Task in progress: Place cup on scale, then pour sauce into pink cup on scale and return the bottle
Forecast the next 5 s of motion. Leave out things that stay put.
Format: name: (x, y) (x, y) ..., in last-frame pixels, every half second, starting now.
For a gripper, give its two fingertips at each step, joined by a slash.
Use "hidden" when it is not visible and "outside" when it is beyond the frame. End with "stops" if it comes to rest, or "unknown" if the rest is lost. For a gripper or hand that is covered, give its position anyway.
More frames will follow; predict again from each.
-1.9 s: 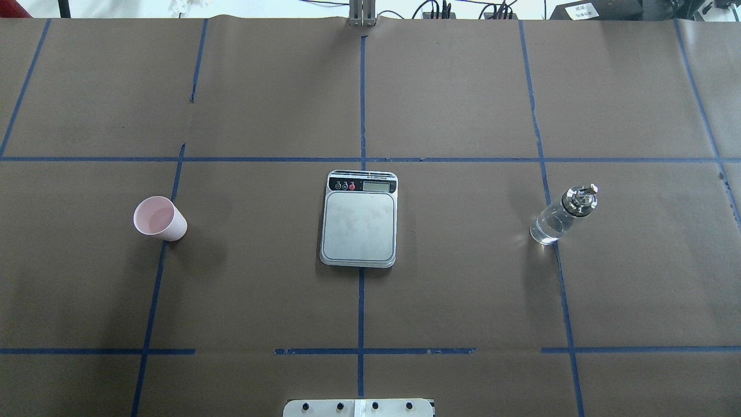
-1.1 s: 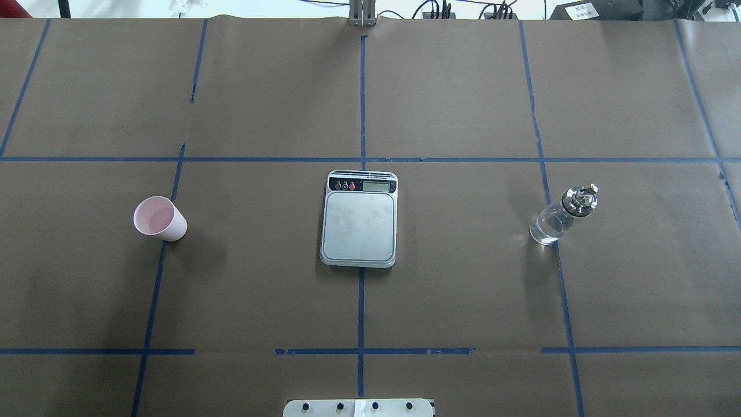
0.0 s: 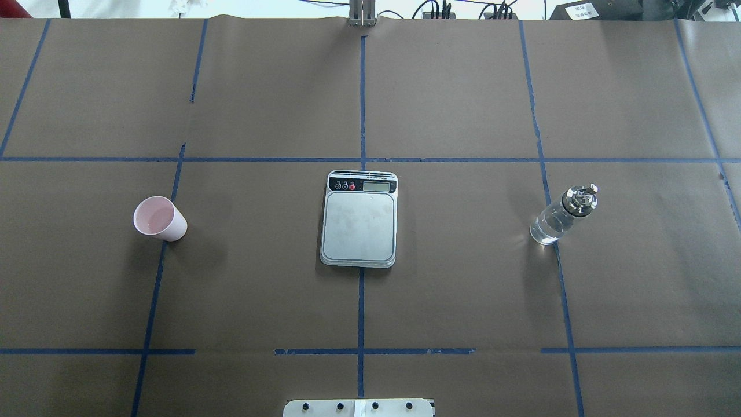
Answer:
pink cup: (160, 219) (160, 219) (160, 219) (160, 219) (161, 219) (164, 218) (218, 207) (280, 207) (341, 214) (354, 217) (354, 217)
left gripper: outside (19, 125)/(21, 132) (110, 166)/(119, 168) (139, 196)/(145, 198) (146, 211)/(145, 214) (146, 214)/(142, 218) (205, 199)/(202, 204) (275, 196)/(272, 201) (344, 201)/(340, 205) (348, 200)/(347, 207) (286, 187)/(288, 193)

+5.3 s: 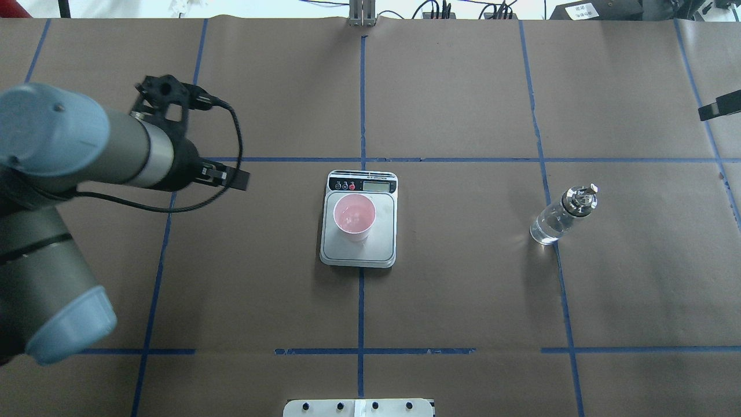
right gripper: (699, 114)/(718, 103) (640, 156)/(669, 148) (581, 199)/(620, 194) (522, 241)/(572, 239) (527, 239)/(576, 236) (532, 232)/(581, 229) (528, 221)/(577, 219) (530, 213)/(577, 214) (532, 210)/(579, 212) (536, 207)/(574, 210) (538, 200)/(574, 205)

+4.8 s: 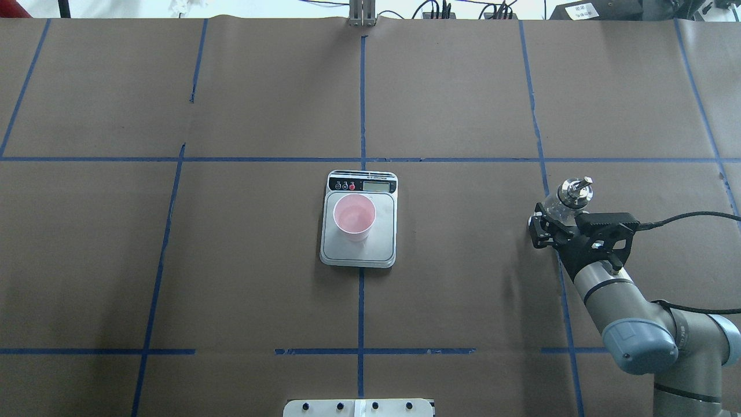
clear glass bottle with metal spout: (559, 207) (552, 196) (516, 185) (499, 178) (472, 175) (452, 172) (445, 169) (439, 167) stops
right gripper: (538, 205)/(572, 209) (532, 192)/(571, 197) (497, 179)/(539, 180) (482, 175)/(521, 173) (475, 164)/(485, 172) (466, 156)/(458, 171) (455, 153)/(448, 170) (443, 150)/(439, 168) stops

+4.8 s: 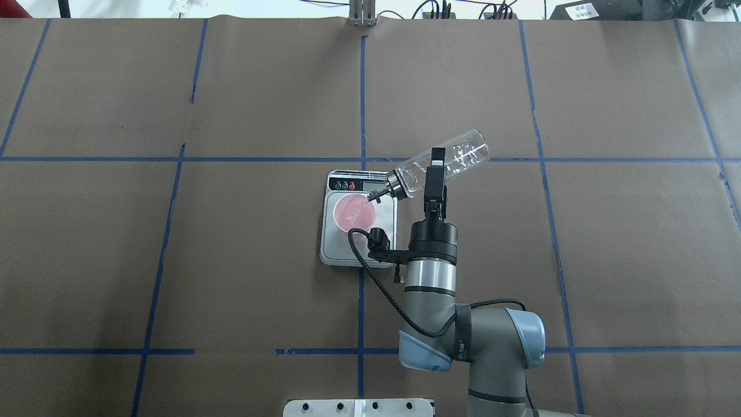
clear glass bottle with metal spout: (437, 164) (437, 164) (437, 164) (437, 164) (436, 165) (435, 169) (433, 178) (433, 186) (471, 191) (518, 186) (540, 185)
right gripper: (438, 149)/(435, 168) (438, 149)/(435, 168) (438, 149)/(435, 168) (439, 149)/(435, 168) (440, 149)/(436, 168) (437, 155)/(439, 168) (423, 170)/(445, 167) (413, 181)/(452, 169) (448, 185)/(491, 185) (494, 184)/(535, 185) (518, 185)/(556, 187)

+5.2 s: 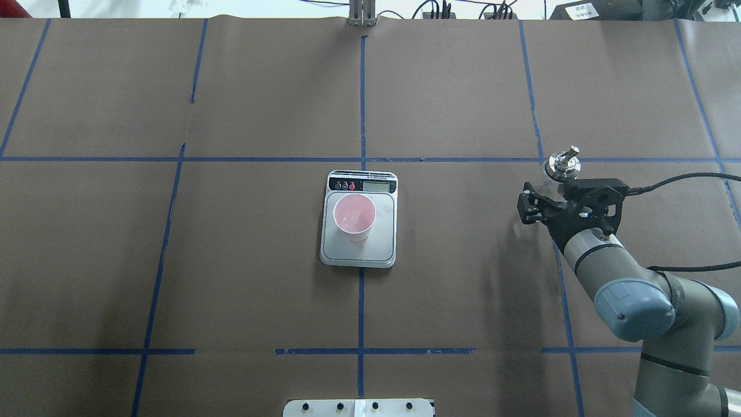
clear glass bottle with metal spout: (549, 184) (554, 187) (555, 189) (556, 190) (556, 192) (555, 195) (557, 202) stops
right gripper: (527, 185)/(564, 188) (532, 187)/(569, 191) (534, 188)/(570, 191) (535, 189)/(571, 193) (535, 190)/(571, 194) (533, 192)/(571, 196) (529, 195)/(578, 196) (530, 197)/(578, 197) (533, 212)/(583, 210) (539, 237)/(589, 233) (580, 229)/(630, 223)

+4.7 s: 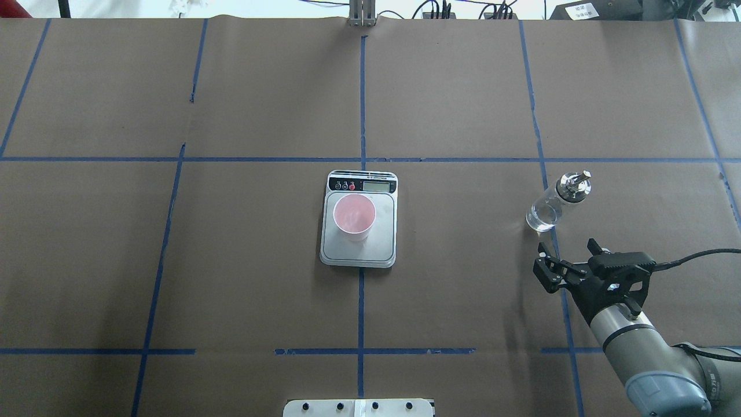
right gripper: (541, 244)/(592, 241) (599, 222)/(648, 215) (658, 200)/(705, 188) outside outside outside outside outside outside outside outside

